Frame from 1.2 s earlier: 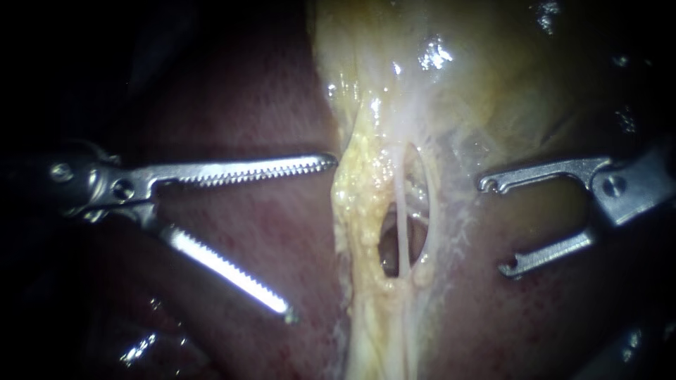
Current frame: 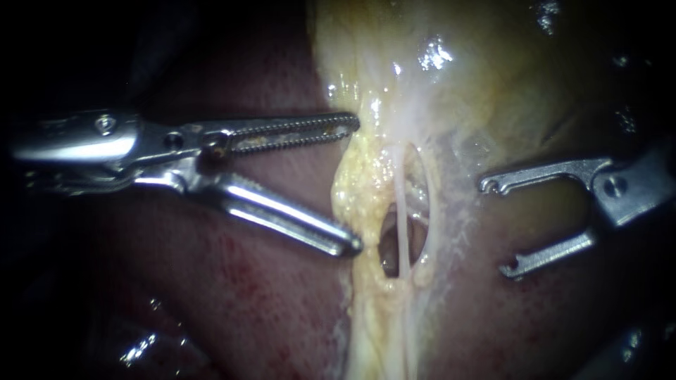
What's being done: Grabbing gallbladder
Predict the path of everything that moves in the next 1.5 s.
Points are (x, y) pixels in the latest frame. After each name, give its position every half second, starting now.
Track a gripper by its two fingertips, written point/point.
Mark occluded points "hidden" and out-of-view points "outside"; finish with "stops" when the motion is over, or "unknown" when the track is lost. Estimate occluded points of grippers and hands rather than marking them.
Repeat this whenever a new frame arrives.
left gripper: (358, 122)/(360, 247) (363, 137)/(370, 211) (374, 156)/(381, 180) (373, 161)/(377, 180)

